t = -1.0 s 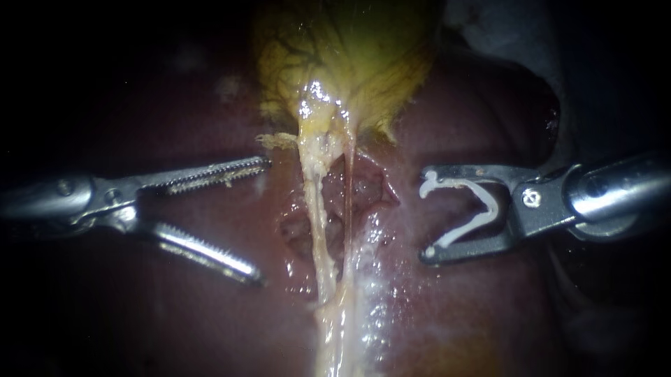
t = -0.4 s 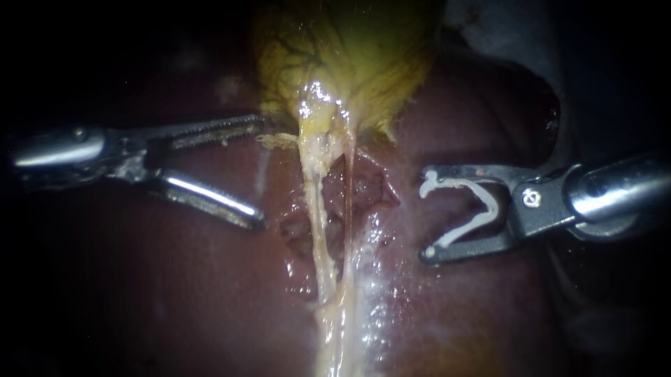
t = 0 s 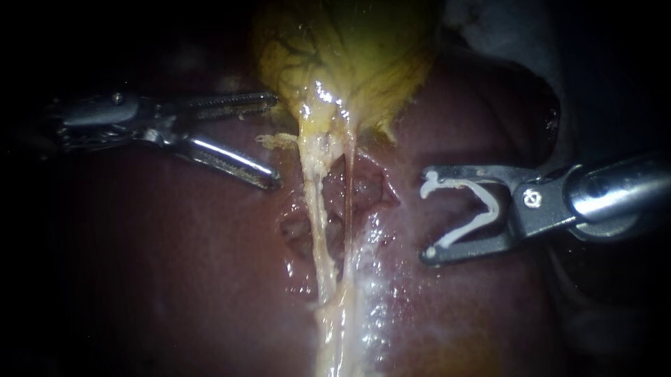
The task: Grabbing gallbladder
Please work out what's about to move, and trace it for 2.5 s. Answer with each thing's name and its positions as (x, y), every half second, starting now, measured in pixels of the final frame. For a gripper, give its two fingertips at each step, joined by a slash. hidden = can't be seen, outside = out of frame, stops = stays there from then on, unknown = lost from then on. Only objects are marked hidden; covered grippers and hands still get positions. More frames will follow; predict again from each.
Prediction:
left gripper: (277, 101)/(278, 183) (301, 128)/(299, 175) (307, 152)/(306, 160) (290, 134)/(289, 143) (274, 116)/(273, 126) (257, 98)/(256, 109)

